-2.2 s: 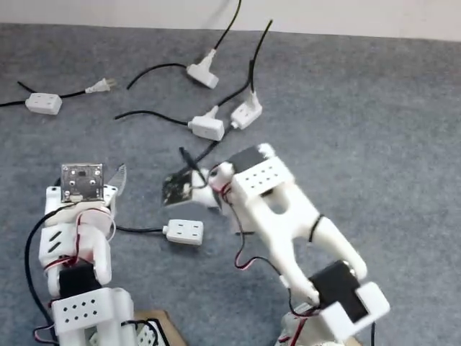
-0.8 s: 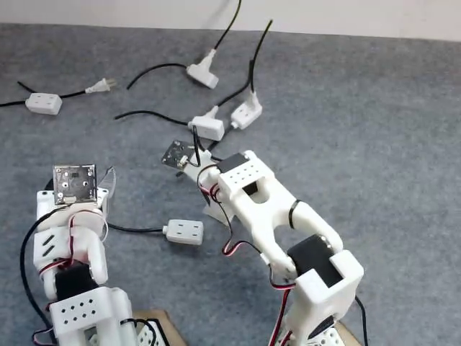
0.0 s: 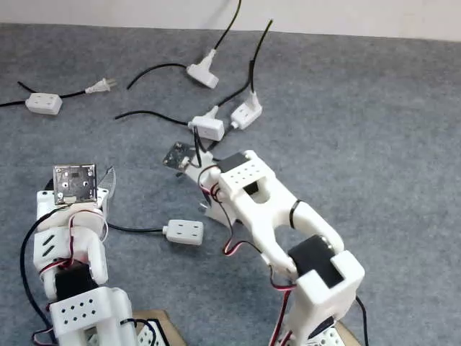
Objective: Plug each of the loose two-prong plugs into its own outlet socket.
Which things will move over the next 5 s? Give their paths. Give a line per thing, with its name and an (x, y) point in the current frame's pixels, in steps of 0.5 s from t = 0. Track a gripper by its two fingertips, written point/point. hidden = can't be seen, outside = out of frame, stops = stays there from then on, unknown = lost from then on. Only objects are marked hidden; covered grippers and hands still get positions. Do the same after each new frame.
white two-prong plug with black cord: (214, 210) hidden hidden hidden (204, 213) (203, 211) (201, 207) (200, 210) (202, 218) stops
left gripper: (68, 170)/(112, 167) (93, 172)/(143, 173) (111, 170)/(164, 174) (118, 165)/(170, 172) (126, 167)/(178, 176) (130, 171)/(184, 182) (134, 176)/(186, 189) (131, 176)/(183, 188) (121, 167)/(174, 174) (131, 173)/(184, 185) (136, 179)/(190, 193)
right gripper: (218, 205)/(211, 216) (214, 212)/(207, 222) (212, 215)/(205, 225) (211, 213)/(204, 223) (208, 209)/(201, 219) (206, 206)/(199, 216) (205, 202)/(198, 212) (204, 205)/(197, 216) (205, 213)/(198, 223) stops

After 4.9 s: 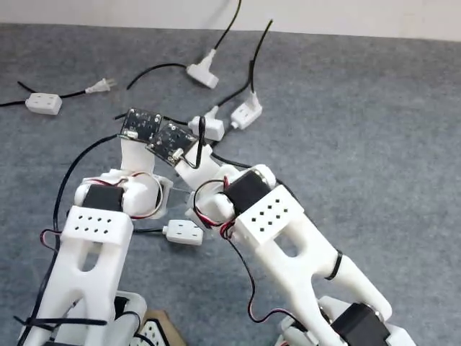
white two-prong plug with black cord: (197, 218) (202, 215) (199, 211) (196, 207) (194, 209) (194, 216) (194, 222) (195, 222) (197, 219) (197, 221) (197, 228)
left gripper: (135, 178)/(189, 192) (140, 182)/(193, 198) (111, 186)/(163, 194) (82, 191)/(133, 190) (71, 193)/(122, 189) (72, 193)/(123, 189) stops
right gripper: (201, 213)/(194, 223) (205, 210)/(198, 220) (201, 206)/(194, 216) (197, 201)/(190, 211) (196, 204)/(189, 214) (197, 210)/(190, 220) (197, 217)/(190, 227) (198, 216)/(191, 227) (200, 214)/(192, 224) (200, 216)/(193, 226) (200, 223)/(193, 233)

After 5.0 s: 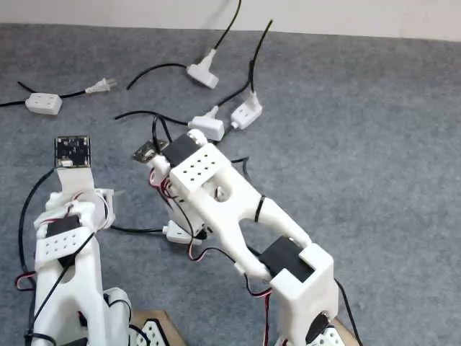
white two-prong plug with black cord: (197, 228) (229, 229) (228, 225) (225, 220) (223, 222) (219, 226) (216, 230) stops
left gripper: (74, 195)/(125, 192) (86, 187)/(137, 187) (92, 185)/(143, 189) (92, 185)/(143, 189) (89, 186)/(140, 190) (81, 188)/(132, 190) (74, 191)/(124, 190) (66, 194)/(116, 192) (59, 197)/(109, 194) (52, 200)/(102, 196) (50, 200)/(100, 197)
right gripper: (200, 223)/(193, 233) (230, 223)/(224, 233) (230, 220)/(224, 231) (227, 215)/(222, 226) (225, 216)/(220, 227) (222, 221)/(218, 232) (219, 225)/(215, 236) stops

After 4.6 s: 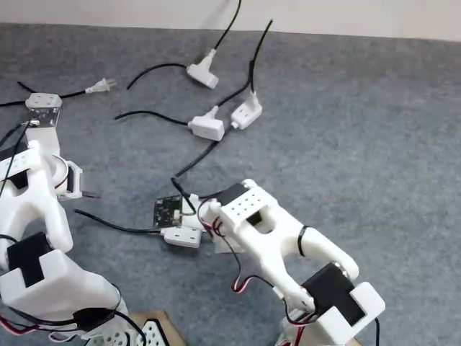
white two-prong plug with black cord: (217, 233) (217, 233) (218, 231) (216, 225) (211, 211) (208, 207) (196, 215) (185, 219) (179, 219) (173, 218) (172, 215)
left gripper: (50, 200)/(100, 197) (50, 200)/(100, 197) (51, 200)/(101, 196) (63, 195)/(113, 198) (79, 180)/(129, 185) (95, 175)/(143, 178) (112, 178)/(156, 186) stops
right gripper: (219, 227)/(217, 239) (219, 227)/(217, 239) (220, 225)/(217, 237) (218, 219)/(214, 231) (215, 206)/(208, 217) (211, 202)/(204, 212) (199, 210)/(192, 220) (189, 214)/(182, 224) (183, 214)/(176, 224) (177, 213)/(170, 224) (176, 210)/(169, 220)

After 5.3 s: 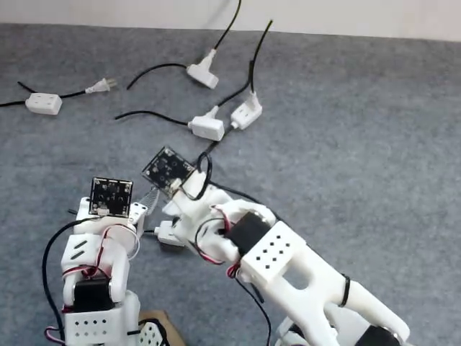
white two-prong plug with black cord: (174, 211) (177, 208) (166, 220) (165, 223) (167, 223) (171, 223) (176, 223) hidden hidden (184, 216) (184, 217)
left gripper: (114, 178)/(158, 186) (116, 180)/(160, 190) (112, 178)/(155, 190) (115, 178)/(158, 192) (120, 179)/(162, 196) (118, 180)/(160, 196) (107, 178)/(150, 193) (65, 183)/(108, 189) (65, 186)/(107, 190) (13, 203)/(40, 184) (0, 211)/(24, 190)
right gripper: (179, 206)/(171, 216) (182, 203)/(175, 213) (170, 215)/(163, 225) (169, 218)/(162, 228) (171, 218)/(164, 228) (175, 218)/(168, 228) (180, 218)/(173, 228) (193, 230)/(192, 242) (177, 223)/(176, 236) (182, 213)/(182, 225) (183, 212)/(184, 224)

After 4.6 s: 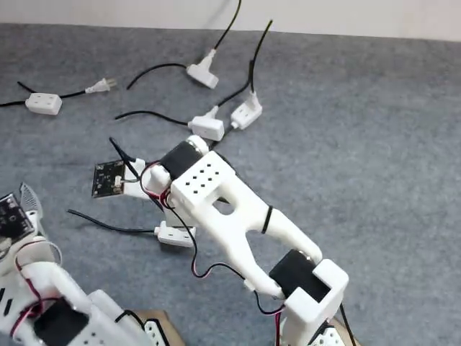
white two-prong plug with black cord: (184, 216) (184, 218) (184, 219) (184, 220) (184, 220) (184, 221) (186, 226) (187, 229) stops
left gripper: (0, 207)/(23, 183) (0, 212)/(24, 192) (0, 216)/(25, 201) (0, 219)/(23, 205) (0, 214)/(14, 189) (0, 213)/(10, 183) (0, 213)/(10, 183) (0, 206)/(20, 184) (34, 205)/(68, 198) (90, 210)/(136, 221) (128, 221)/(176, 244)
right gripper: (183, 210)/(184, 223) (183, 212)/(184, 224) (183, 213)/(184, 225) (184, 214)/(184, 226) (183, 215)/(184, 227) (183, 215)/(184, 227) (185, 220)/(186, 232) (185, 218)/(183, 234) (231, 201)/(222, 217) (311, 176)/(290, 189) (343, 198)/(315, 210)

